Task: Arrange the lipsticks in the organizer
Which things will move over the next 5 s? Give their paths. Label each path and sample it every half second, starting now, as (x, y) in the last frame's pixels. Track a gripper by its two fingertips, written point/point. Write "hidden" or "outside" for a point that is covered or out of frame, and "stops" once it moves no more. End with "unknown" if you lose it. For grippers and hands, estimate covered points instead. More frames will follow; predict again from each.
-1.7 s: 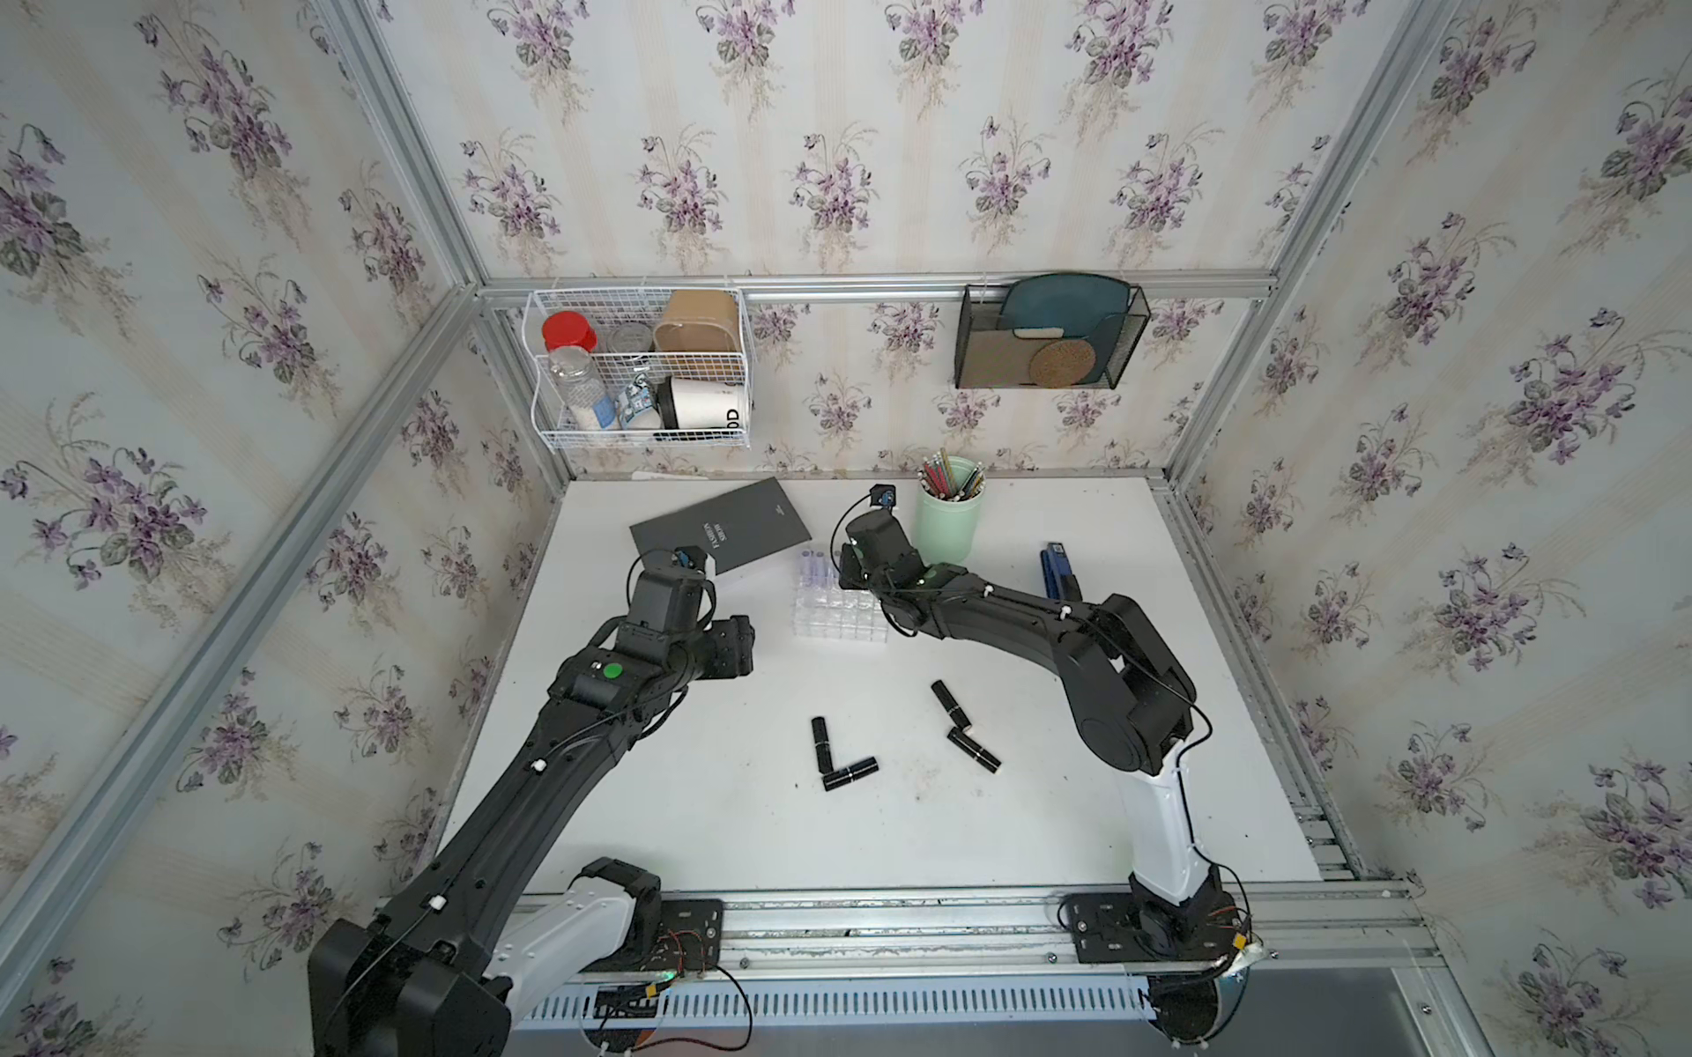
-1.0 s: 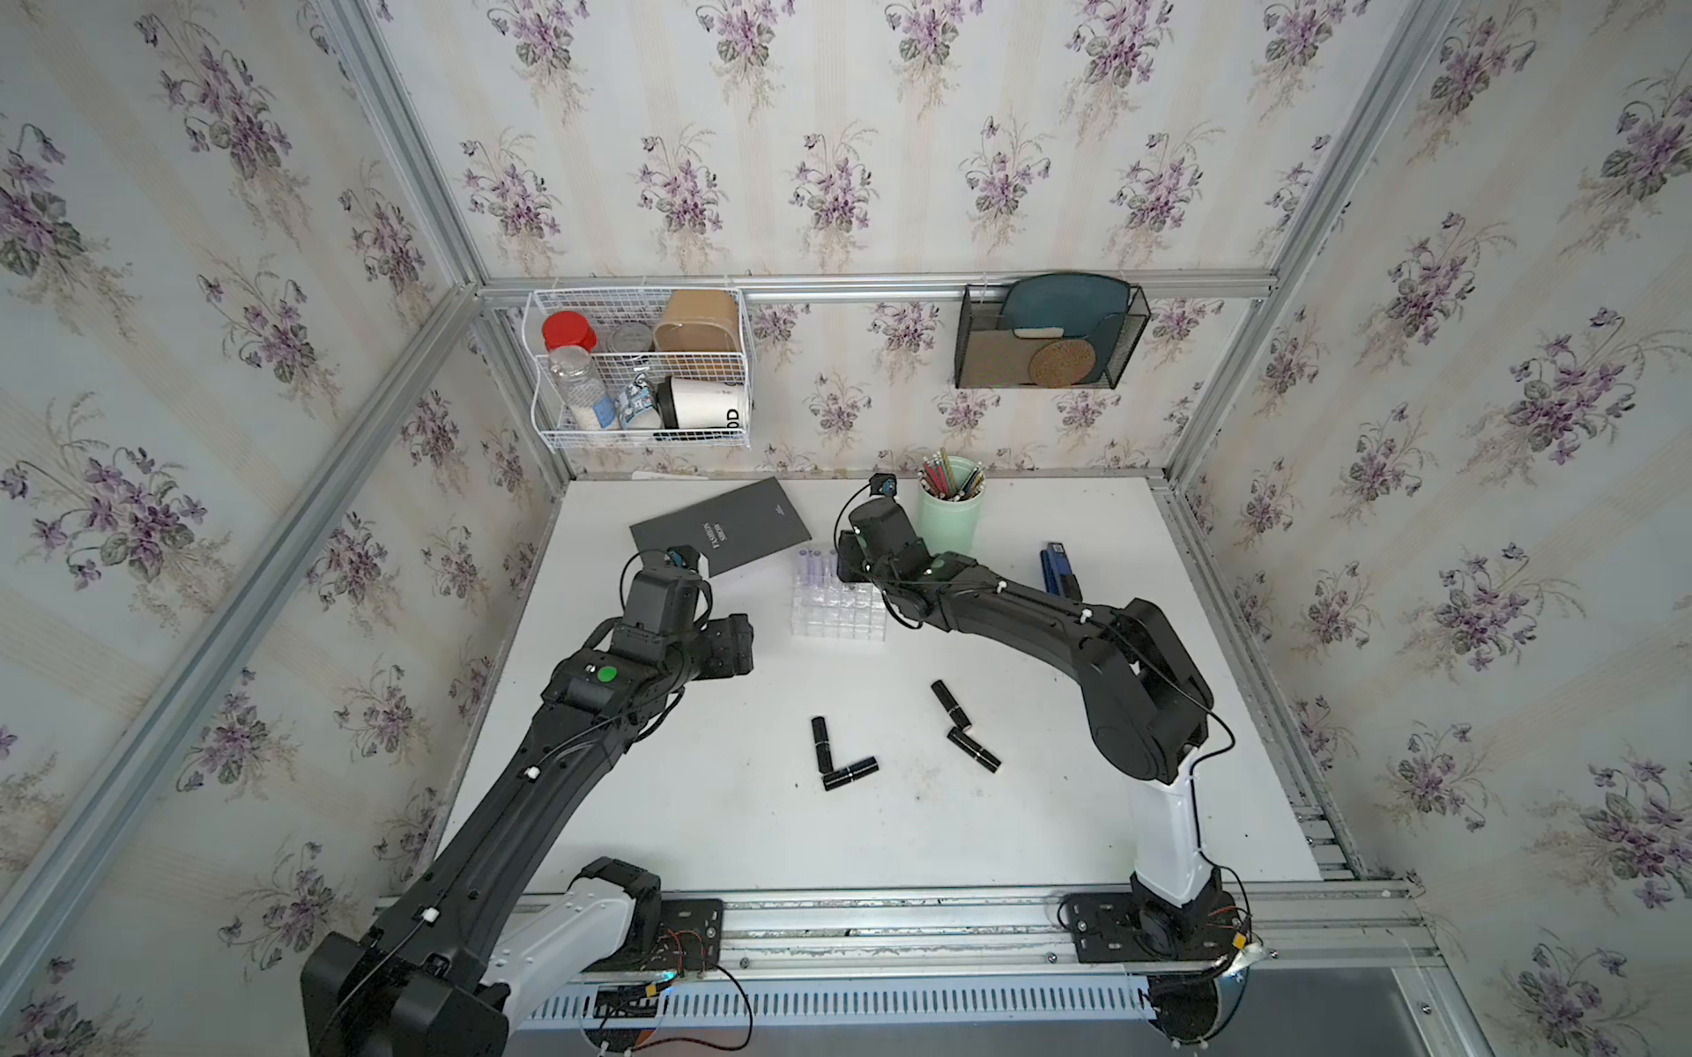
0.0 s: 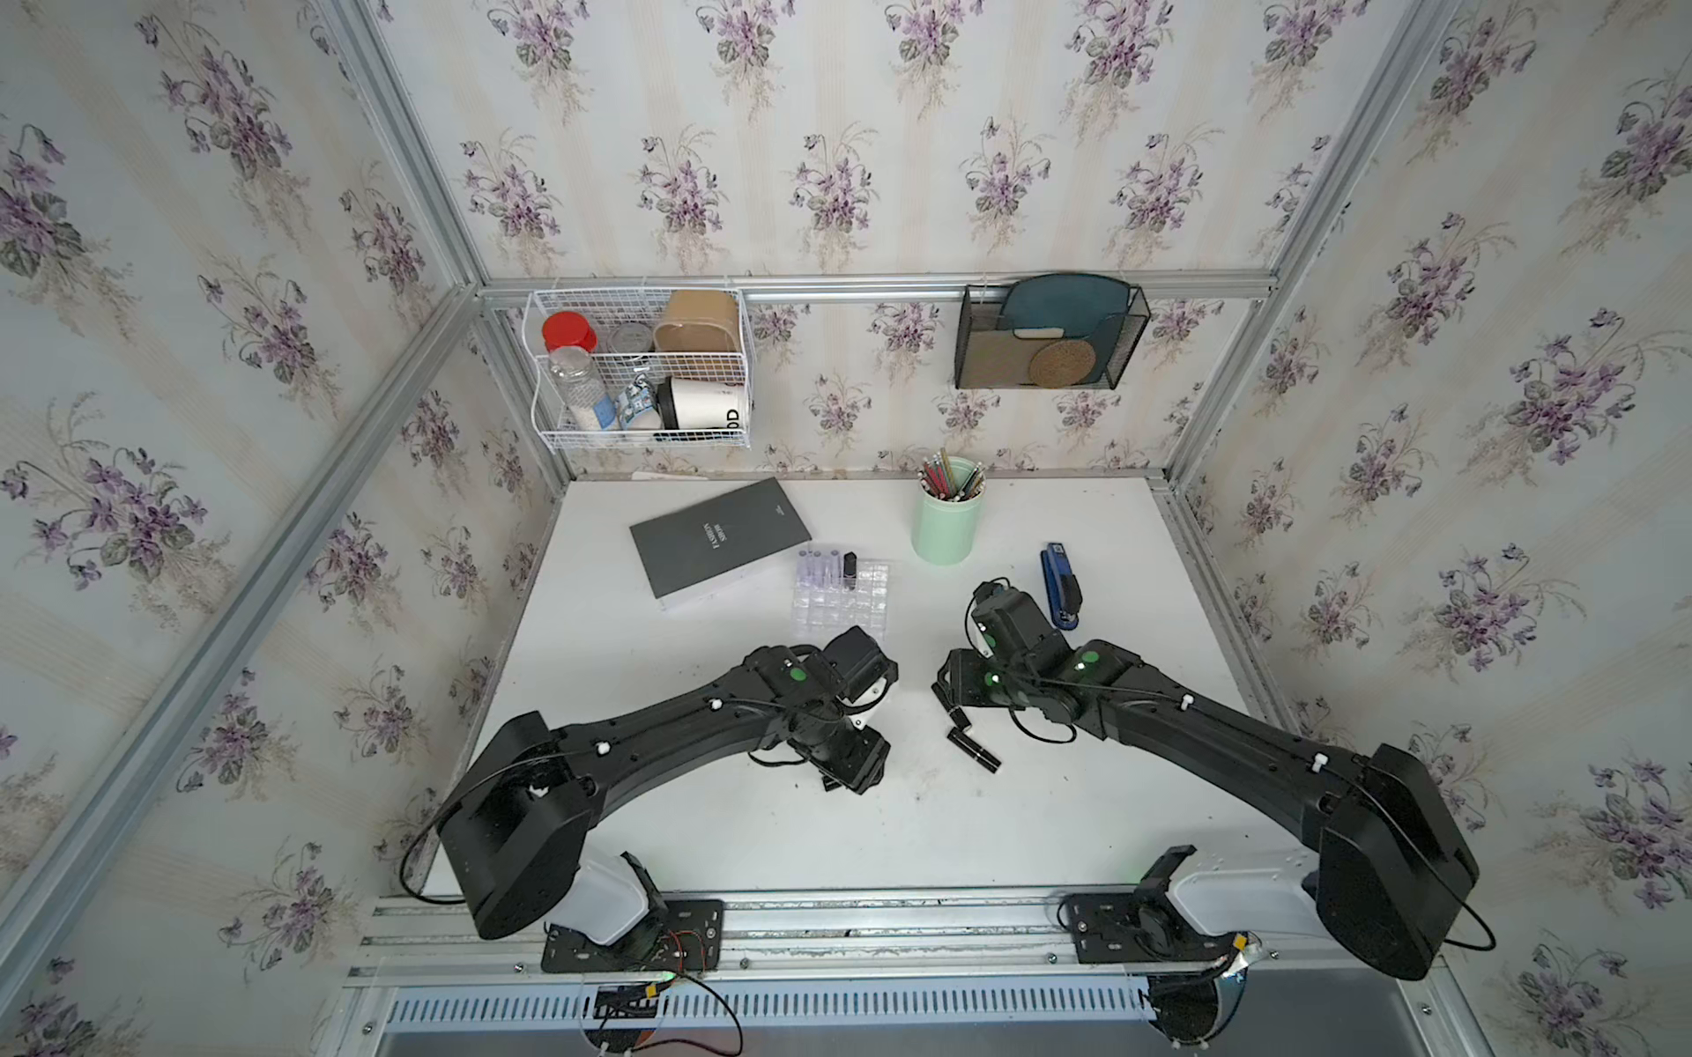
black lipstick: hidden (822, 743) (822, 743) (824, 733) (827, 709) (838, 690) (869, 689) (867, 681) (866, 649) (875, 563) (870, 560)
robot's left gripper: (843, 756)/(878, 778) (827, 734)/(854, 753) (804, 746)/(842, 755) (805, 746)/(834, 751) (812, 753)/(822, 754) (844, 688)/(854, 692) (867, 696)/(876, 703) (864, 690)/(872, 697) (822, 621)/(871, 640) (861, 635)/(898, 627) (871, 576)/(889, 573)
robot's right gripper: (940, 676)/(969, 677) (942, 685)/(971, 686) (935, 682)/(963, 682) (934, 684)/(961, 685) (931, 684)/(957, 686) (890, 663)/(914, 668) (879, 652)/(895, 660) (869, 665)/(882, 673) (882, 641)/(887, 649) (904, 559)/(899, 569) (895, 559)/(887, 568)

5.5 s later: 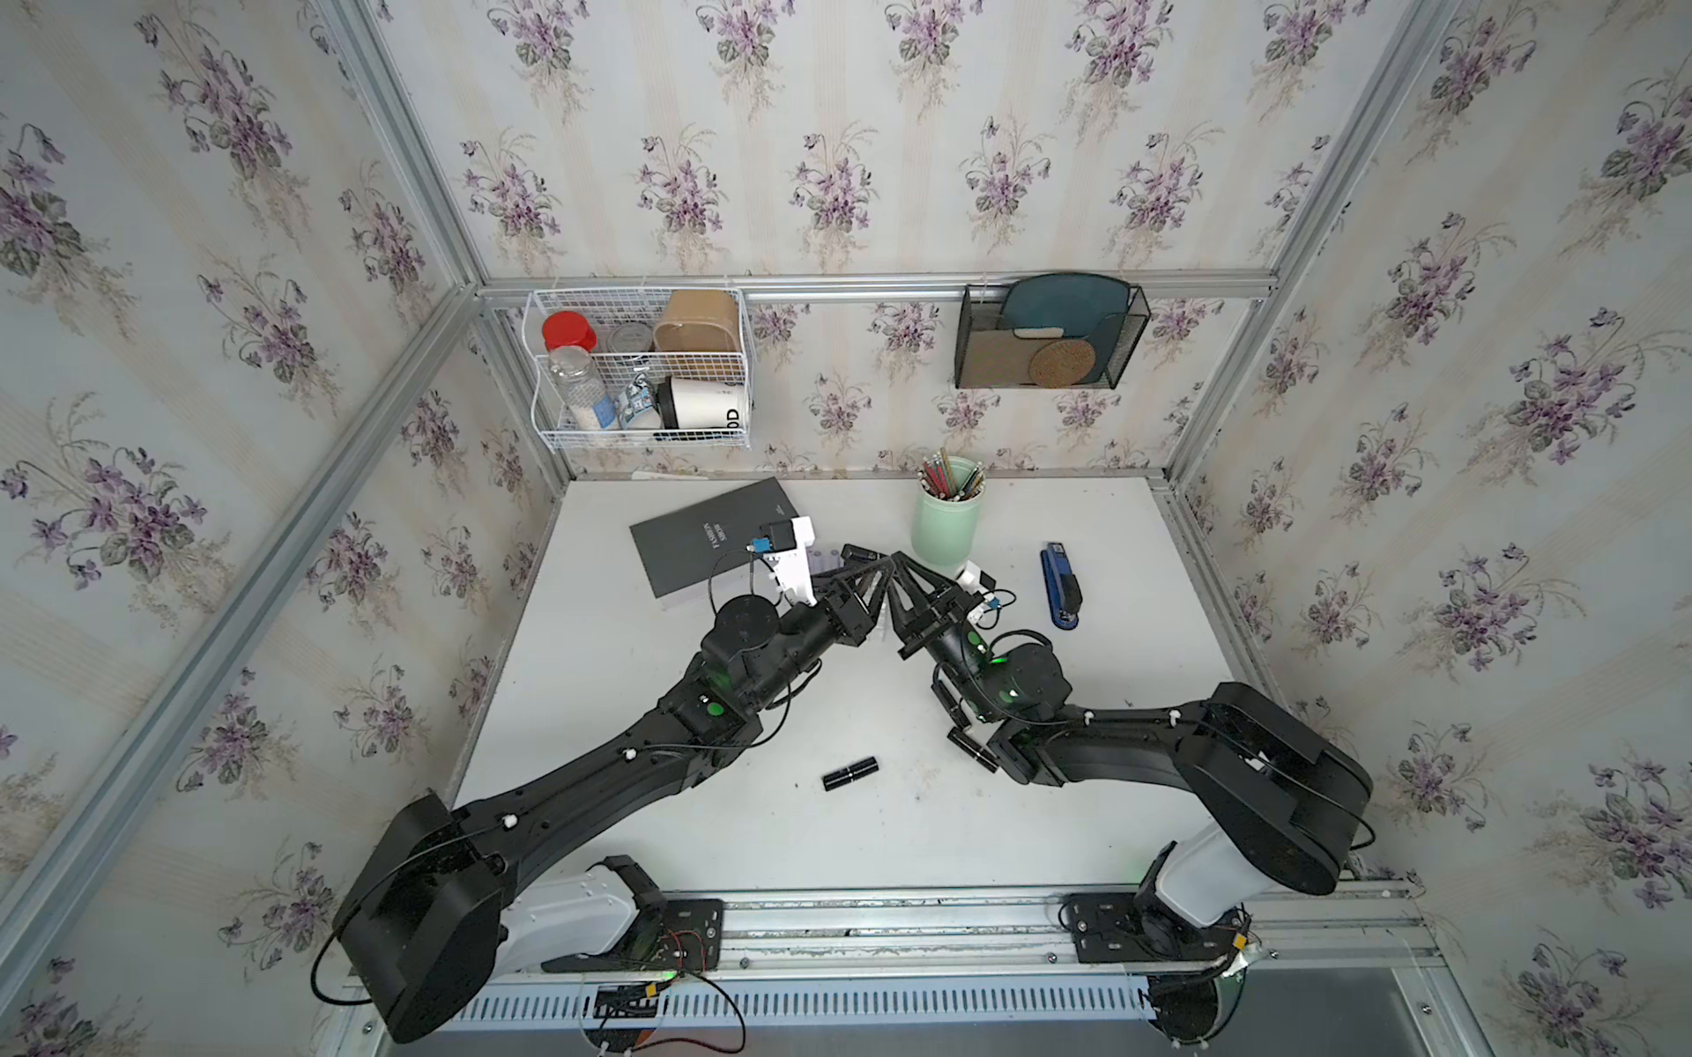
black lipstick: (867, 558) (863, 553) (843, 546) (847, 600) (857, 649) (853, 652) (858, 633) (891, 571) (876, 564) stops
robot's left gripper: (876, 564)/(892, 564) (876, 559)/(883, 559) (863, 557)/(873, 560) (858, 626)/(863, 634) (861, 654)/(867, 663) (856, 655)/(863, 664) (838, 635)/(852, 646) (749, 588)/(790, 593) (739, 609)/(780, 610) stops
robot's right gripper: (892, 558)/(883, 567) (886, 556)/(876, 565) (900, 555)/(882, 574) (889, 560)/(901, 566) (858, 620)/(875, 616) (836, 633)/(851, 630) (843, 612)/(851, 612) (891, 539)/(902, 542) (872, 527)/(883, 528) (863, 533)/(875, 534) (857, 537)/(883, 538)

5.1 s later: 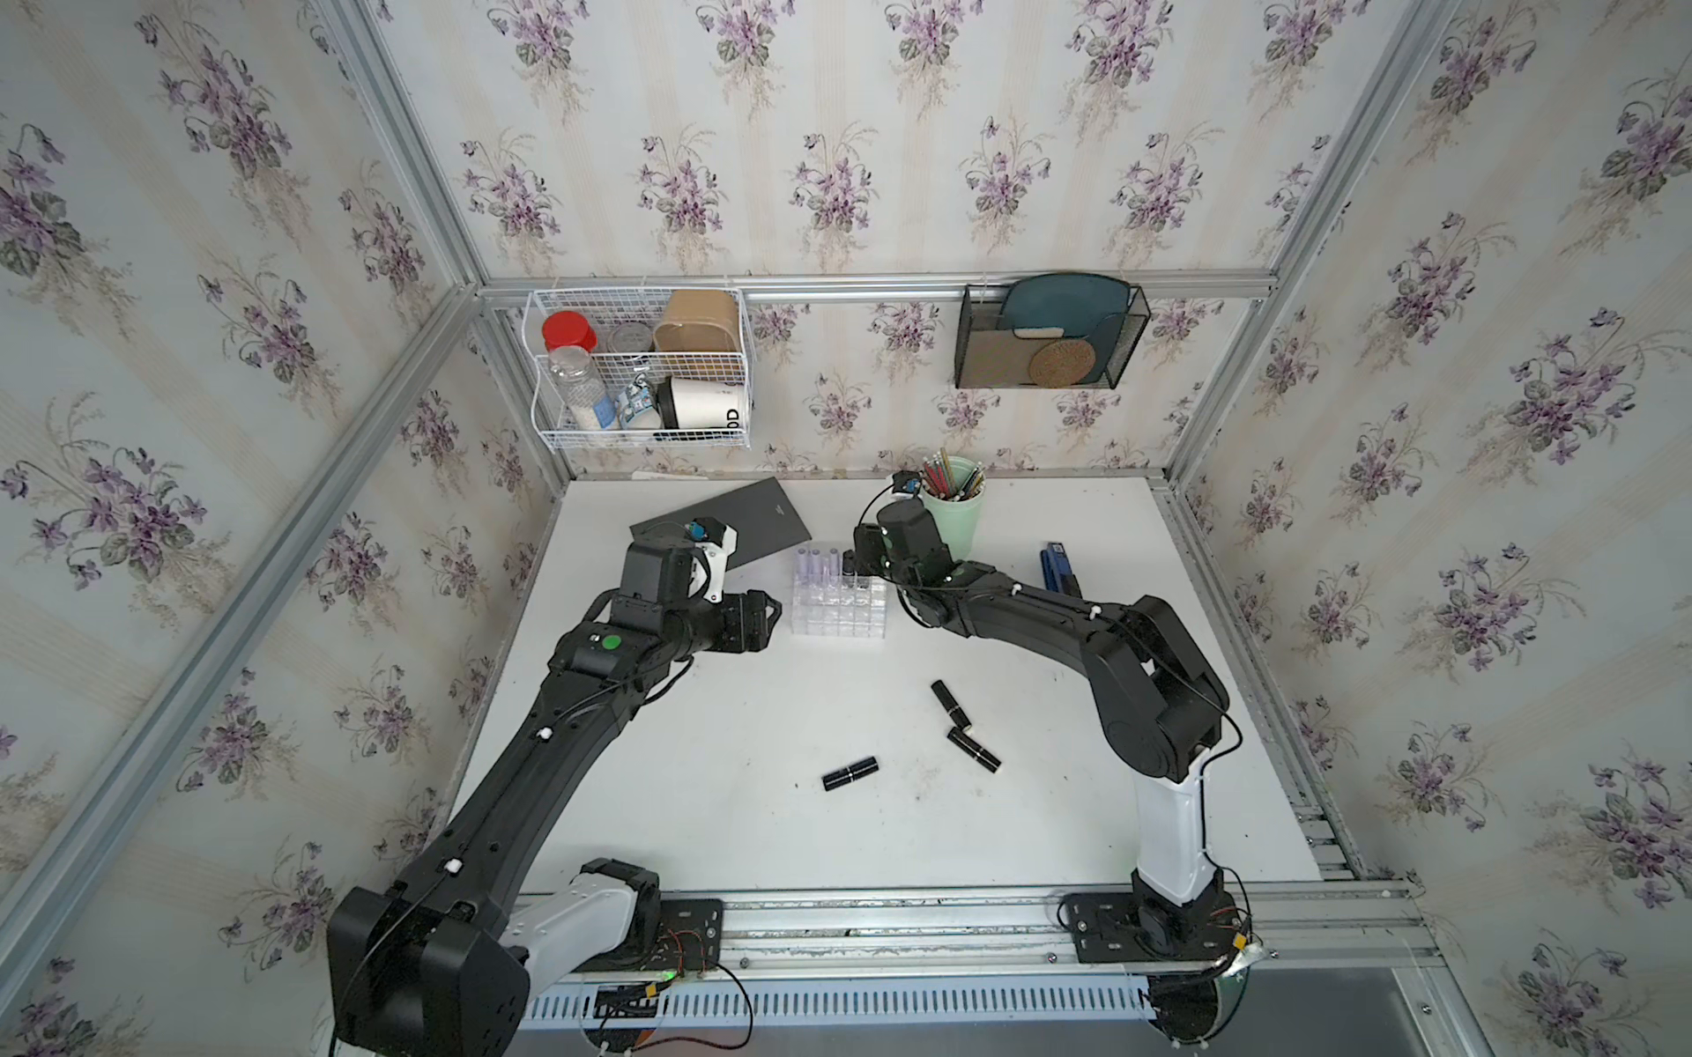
black lipstick: (849, 774) (849, 774) hidden hidden hidden (859, 695) (851, 647) (846, 641) (842, 635) (839, 632) (863, 606)
robot's left gripper: (730, 607)/(779, 609) (747, 679)/(797, 677) (694, 678)/(757, 672) (682, 678)/(736, 671) (696, 671)/(734, 667) (750, 699)/(784, 693) (844, 692)/(857, 694) (871, 672)/(875, 674) (844, 657)/(855, 663) (835, 658)/(846, 664) (800, 632)/(837, 645)
robot's right gripper: (856, 530)/(884, 532) (868, 614)/(896, 612) (854, 767)/(880, 738) (841, 789)/(859, 755) (833, 779)/(840, 766) (848, 688)/(856, 684) (844, 638)/(845, 637) (846, 637)/(846, 636) (824, 607)/(843, 609) (832, 611)/(843, 611) (863, 582)/(874, 585)

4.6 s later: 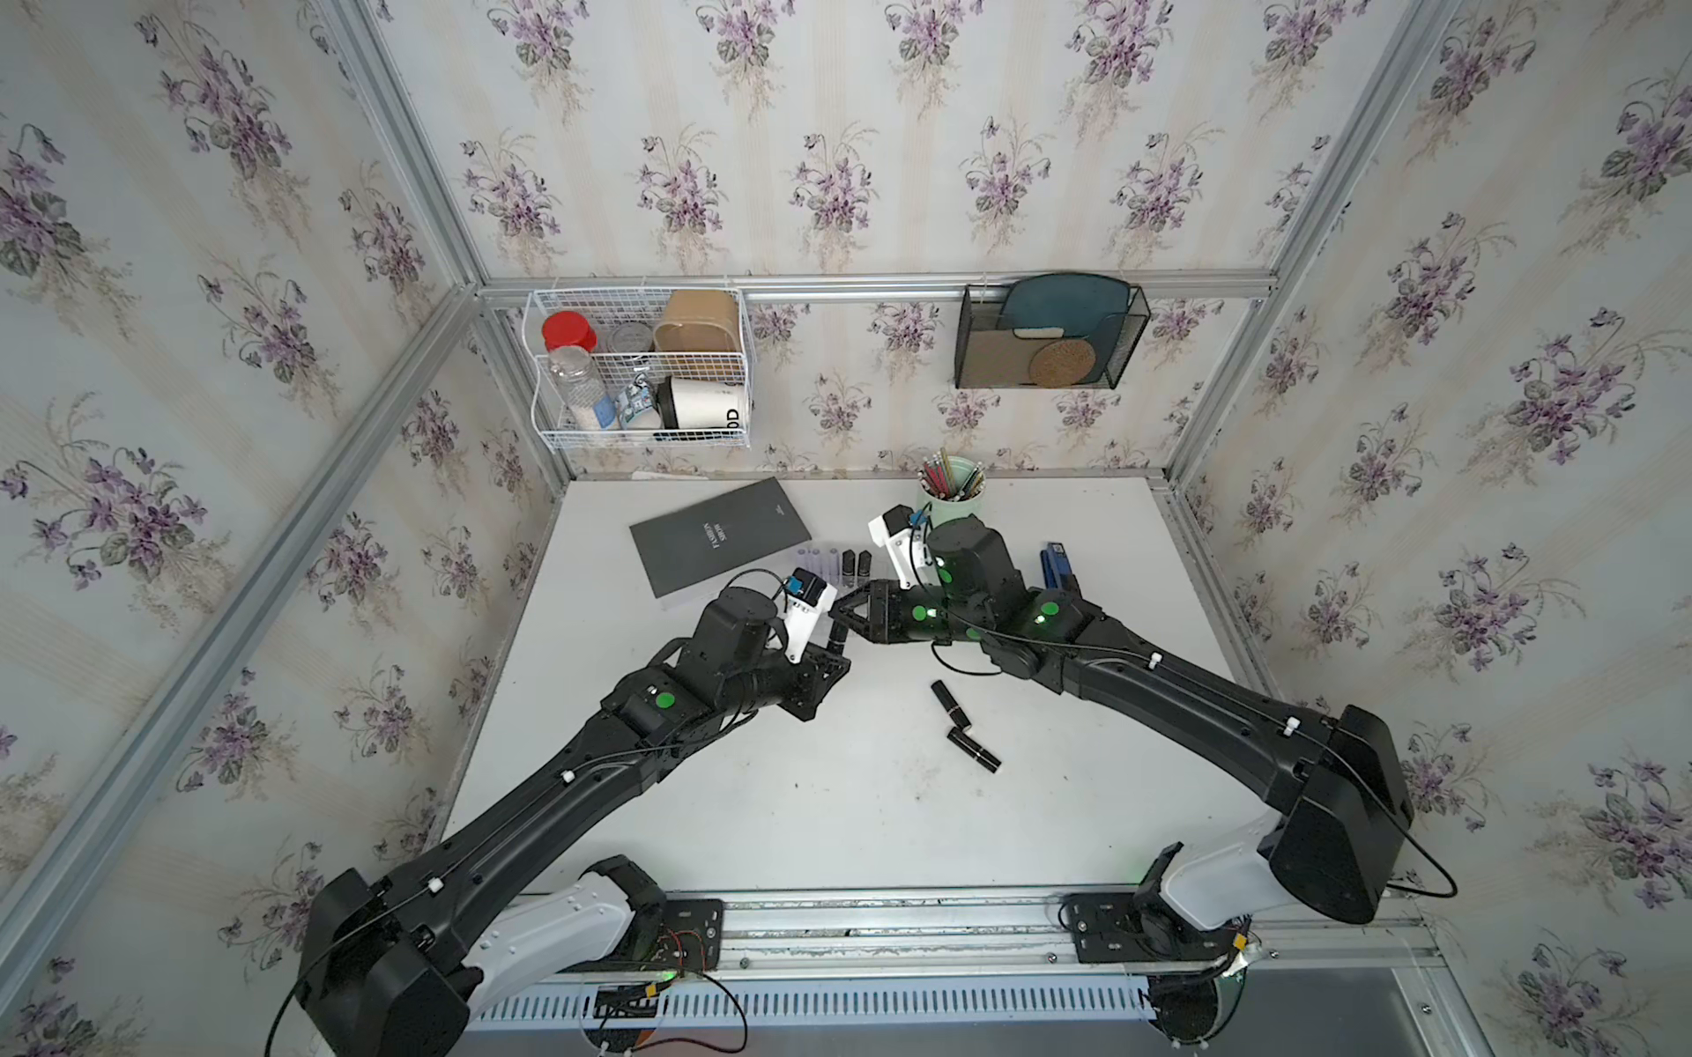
black lipstick: (838, 632) (870, 600) (883, 565) stops
black lipstick: (973, 748) (973, 748) (973, 748) (973, 748) (973, 748) (973, 748) (973, 748) (967, 754) (945, 765) (911, 746) (869, 694)
robot's left gripper: (835, 657)/(846, 663) (778, 625)/(819, 635) (757, 628)/(797, 629) (753, 629)/(793, 629) (753, 629)/(793, 628) (735, 624)/(783, 622) (749, 632)/(787, 627) (794, 661)/(827, 660) (795, 663)/(827, 662) (784, 701)/(824, 700) (840, 714)/(861, 712)
robot's right gripper: (832, 610)/(843, 610) (873, 568)/(884, 571) (883, 535)/(896, 536) (877, 534)/(890, 534) (878, 537)/(891, 537) (877, 528)/(909, 529) (947, 670)/(982, 671) (954, 751)/(989, 746) (934, 755)/(956, 747) (873, 721)/(884, 718) (838, 644)/(843, 643)

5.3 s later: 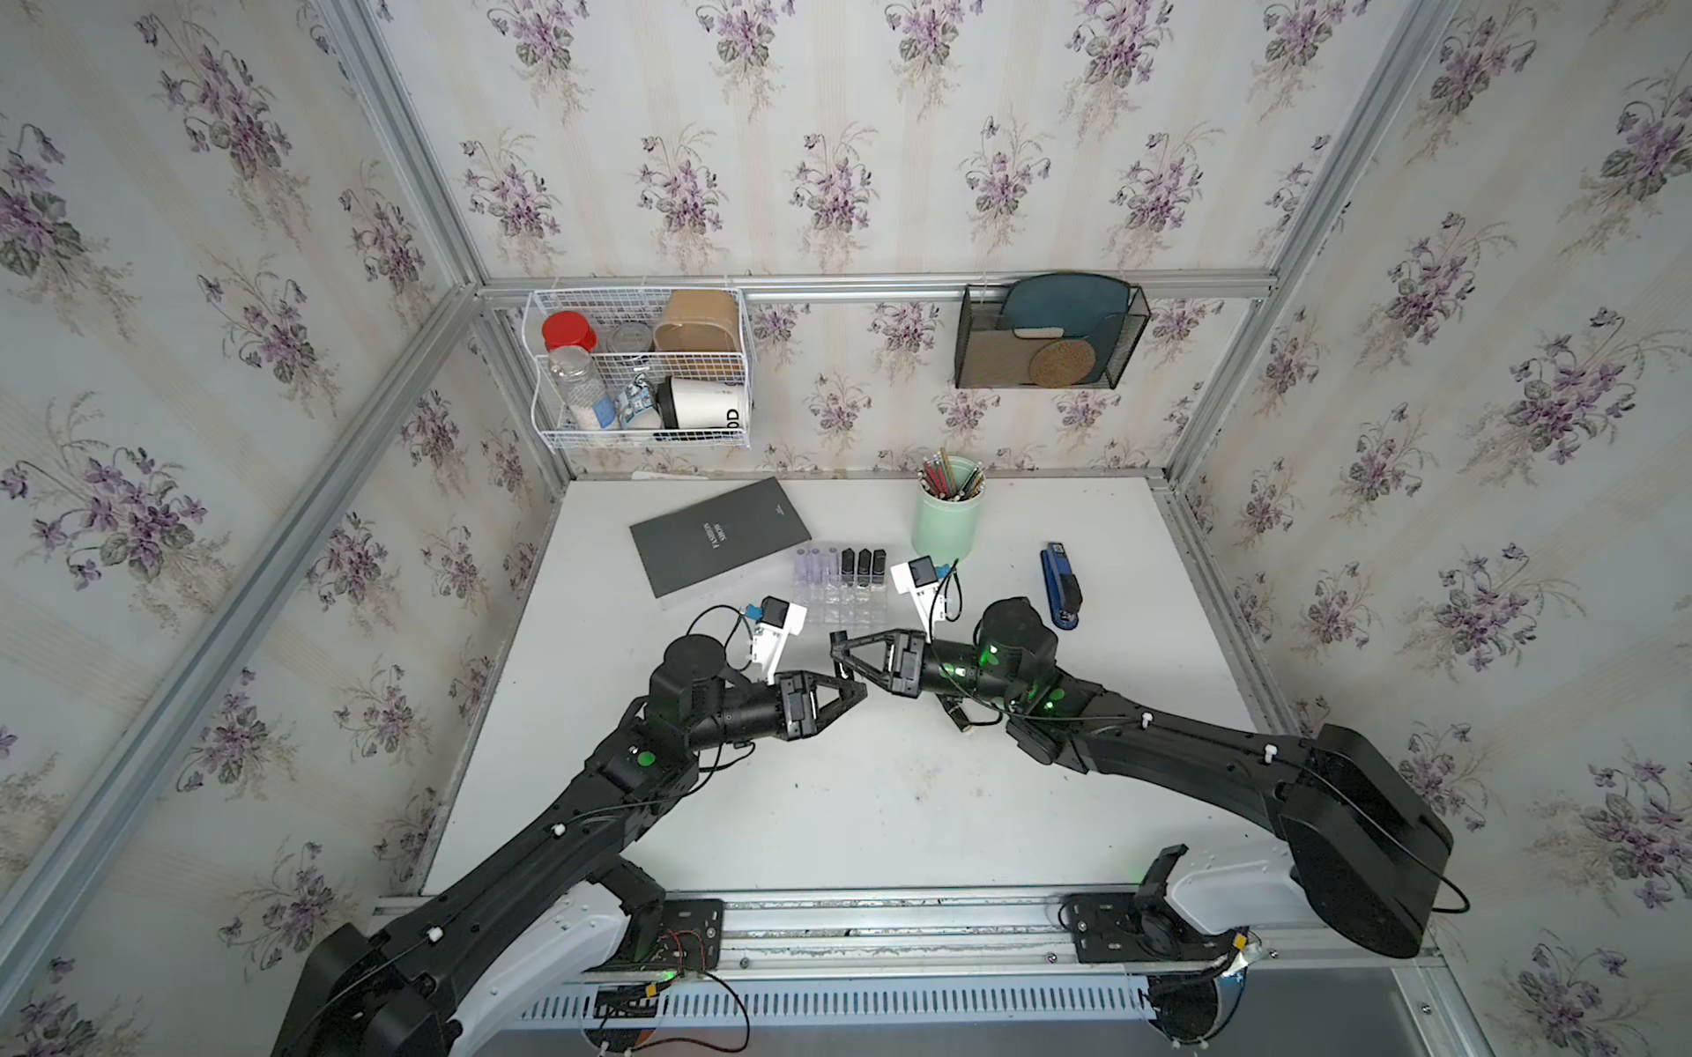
black lipstick: (843, 663) (843, 650) (801, 639) (811, 642) (813, 640) (812, 637) (829, 601) (814, 583) stops
robot's left gripper: (855, 691)/(865, 691) (858, 675)/(865, 676) (803, 658)/(815, 661) (815, 659)/(827, 664) (815, 659)/(827, 665) (810, 658)/(822, 664) (738, 616)/(795, 628) (681, 654)/(729, 641) (675, 671)/(722, 656) stops
robot's right gripper: (833, 650)/(836, 649) (827, 635)/(836, 636) (833, 612)/(860, 613) (818, 622)/(843, 620) (811, 624)/(825, 624) (805, 614)/(817, 616) (832, 568)/(843, 571) (808, 553)/(820, 551) stops

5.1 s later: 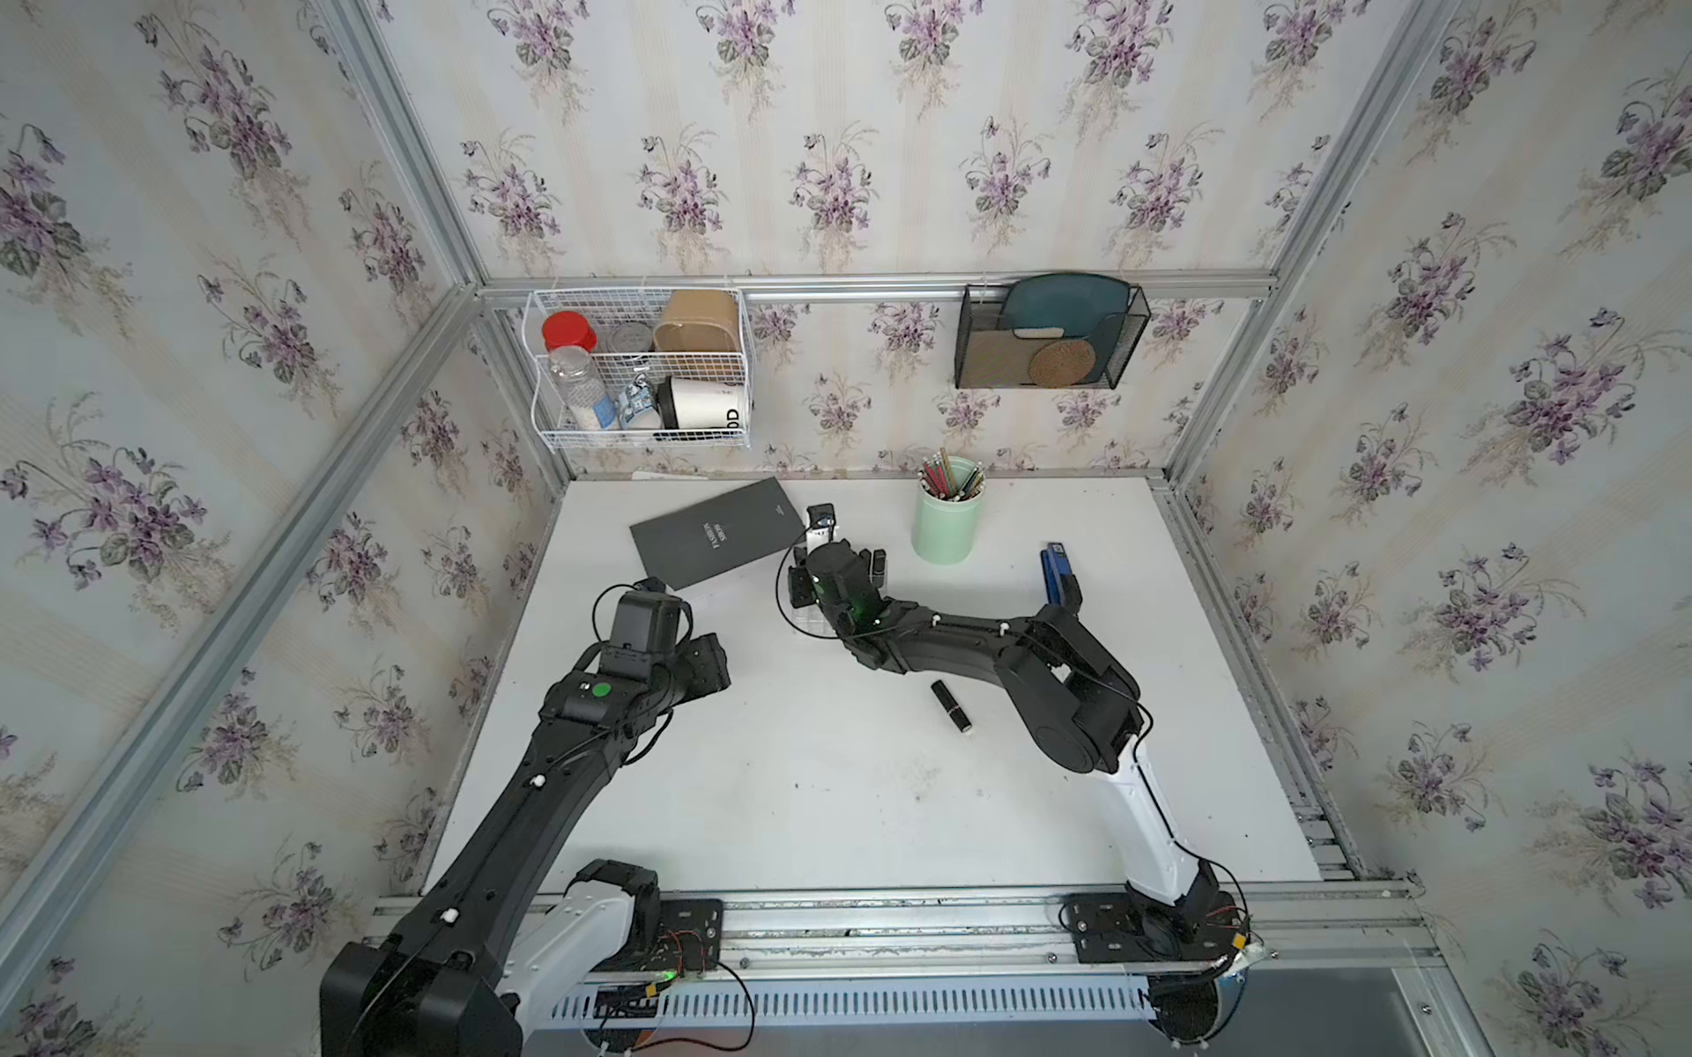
black lipstick: (949, 703) (949, 703) (949, 703) (949, 703) (942, 700) (925, 692) (846, 669) (833, 654) (820, 640) stops
robot's left gripper: (677, 670)/(722, 656) (679, 666)/(723, 652) (691, 655)/(740, 641) (791, 674)/(833, 679) (810, 688)/(846, 692) (793, 691)/(834, 689) (853, 715)/(865, 718) (857, 687)/(864, 690) (831, 654)/(840, 656) (799, 653)/(811, 657) (805, 656)/(817, 661)
robot's right gripper: (797, 550)/(808, 547) (795, 551)/(814, 547) (823, 540)/(850, 537) (920, 657)/(955, 654) (932, 695)/(958, 689) (908, 682)/(919, 678) (833, 650)/(835, 648) (832, 644)/(831, 644) (832, 598)/(843, 607) (839, 598)/(860, 604) (805, 606)/(825, 609)

